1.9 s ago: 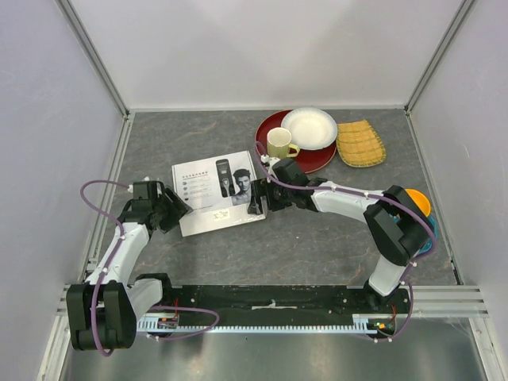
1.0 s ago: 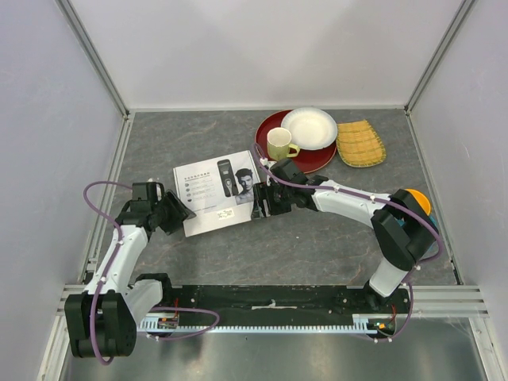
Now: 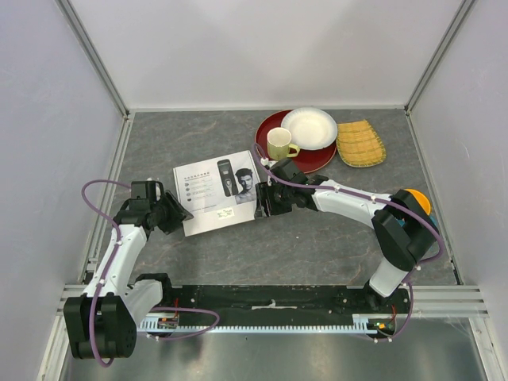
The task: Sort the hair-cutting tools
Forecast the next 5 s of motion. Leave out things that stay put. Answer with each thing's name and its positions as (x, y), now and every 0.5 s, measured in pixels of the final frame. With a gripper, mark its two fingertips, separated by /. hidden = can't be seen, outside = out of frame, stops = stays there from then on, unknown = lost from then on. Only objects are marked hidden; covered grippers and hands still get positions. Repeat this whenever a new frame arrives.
robot's left gripper: (183, 223)/(192, 215) (183, 224)/(192, 216) (183, 224)/(192, 216) (183, 224)/(191, 216) (183, 224)/(191, 217) (183, 225)/(191, 218) (185, 225)/(192, 219) (188, 227)/(194, 222) (187, 221)/(192, 216) (189, 169)/(194, 164) (198, 147)/(204, 142)
robot's right gripper: (256, 216)/(268, 213) (257, 216)/(269, 213) (258, 215)/(268, 213) (258, 216)/(268, 213) (257, 216)/(268, 214) (256, 216)/(269, 213) (256, 216)/(269, 213) (256, 215)/(268, 213) (257, 208)/(271, 205) (241, 216)/(249, 213) (239, 227)/(246, 225)

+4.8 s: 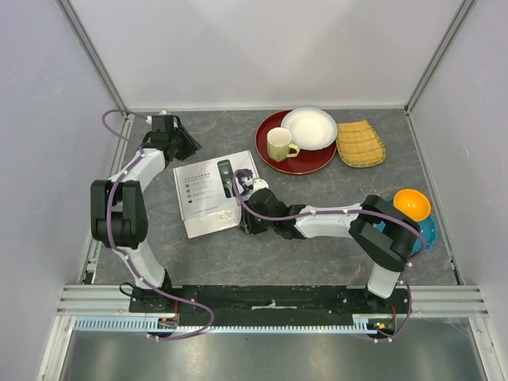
white hair clipper box: (220, 193) (218, 191) (220, 198) (235, 207) (242, 210) stops
robot's left gripper: (195, 151)/(201, 146) (204, 157)/(209, 154) (204, 173)/(207, 170) (200, 196)/(204, 193) (207, 210)/(211, 207) (210, 210)/(214, 207) (204, 211)/(209, 208) (194, 222)/(200, 218) (204, 232)/(209, 229) (206, 235)/(210, 233) (199, 226)/(209, 221)
robot's right gripper: (240, 226)/(247, 225) (234, 223)/(241, 221) (244, 219)/(251, 218) (263, 219)/(272, 219) (292, 194)/(301, 196) (277, 184)/(283, 185) (278, 182)/(288, 185) (296, 218)/(306, 219) (283, 240)/(291, 241) (277, 243)/(285, 243) (287, 239)/(299, 239)

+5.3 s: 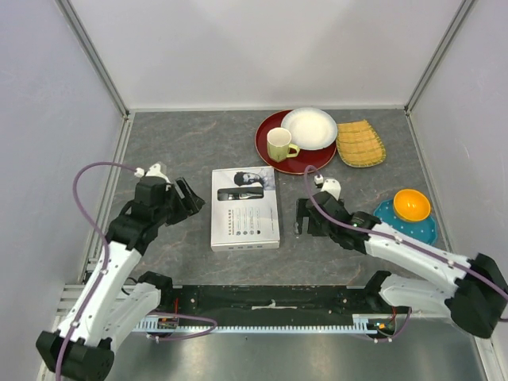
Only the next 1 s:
robot's left gripper: (185, 210)/(203, 201) (169, 191)/(193, 183) (165, 189)/(192, 182)
robot's right gripper: (296, 224)/(321, 224) (322, 183)/(352, 184) (333, 181)/(364, 181)

